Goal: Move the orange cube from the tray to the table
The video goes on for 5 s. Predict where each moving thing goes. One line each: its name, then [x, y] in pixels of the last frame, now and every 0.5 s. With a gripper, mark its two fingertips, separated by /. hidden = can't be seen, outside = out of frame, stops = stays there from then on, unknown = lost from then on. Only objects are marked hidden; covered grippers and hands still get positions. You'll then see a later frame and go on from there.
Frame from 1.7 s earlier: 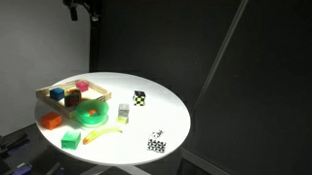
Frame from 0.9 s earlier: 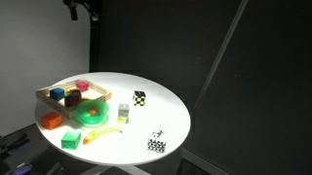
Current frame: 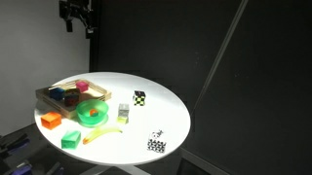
gripper: [86, 39]/[69, 33] [84, 49]/[68, 43] [77, 57]/[62, 51] [71, 63]/[57, 57] [69, 69]/[57, 63] [71, 77]/[63, 70] [74, 81]/[68, 75] [73, 84]/[67, 79] [73, 90]/[68, 84] [73, 92]/[68, 87] [74, 95]/[69, 90]

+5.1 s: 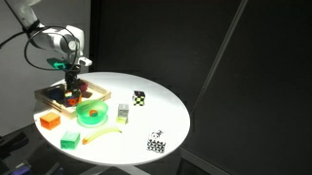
gripper: [74, 95]/[69, 90] [73, 91]/[71, 90] [71, 83]/[71, 83] [71, 74]/[70, 73] [74, 71]/[67, 68] [73, 64]/[64, 60] [73, 66]/[63, 62] [73, 71]/[64, 67] [74, 79]/[66, 75] [75, 86]/[68, 81] [76, 91]/[70, 86]

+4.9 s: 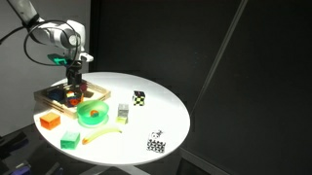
orange multicolored soft cube: [75, 98] [75, 99] [75, 99] [73, 98] [74, 91] [75, 87] [80, 88] [86, 89] [91, 91] [97, 95] [99, 99]
gripper: [76, 90]/[70, 85] [75, 95]/[70, 90] [75, 98]/[70, 93] [75, 96]/[71, 93] [74, 89]/[70, 87] [76, 84]/[71, 82] [80, 83]/[74, 81] [86, 84]/[79, 83] [94, 89]/[87, 87] [100, 93]/[93, 91] [103, 96]/[96, 93]

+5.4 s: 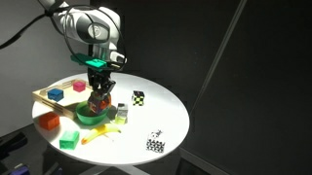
orange multicolored soft cube: [99, 103] [96, 107] [96, 107] [96, 107] [96, 109] [102, 112] [111, 116] [121, 120] [127, 126] [129, 131] [129, 135]
gripper: [102, 99]/[96, 96] [99, 105]/[92, 101] [98, 105]/[92, 102] [98, 105]/[92, 101] [98, 106]/[92, 103] [103, 110]/[98, 106] [114, 112]/[109, 107] [123, 117]/[118, 112] [129, 123]/[125, 118] [130, 129]/[126, 124] [130, 133]/[127, 128]

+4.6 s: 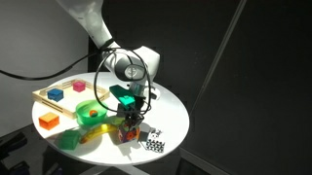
orange multicolored soft cube: [129, 132] [129, 136] [128, 138] stops
gripper: [130, 130]/[126, 125] [131, 134]/[127, 128] [133, 136]/[126, 126] [135, 135]/[126, 123] [137, 129]/[128, 118] [138, 117]/[129, 106] [134, 104]/[124, 94] [125, 94]/[115, 85] [118, 90]/[106, 81] [109, 87]/[96, 79] [103, 84]/[90, 76]

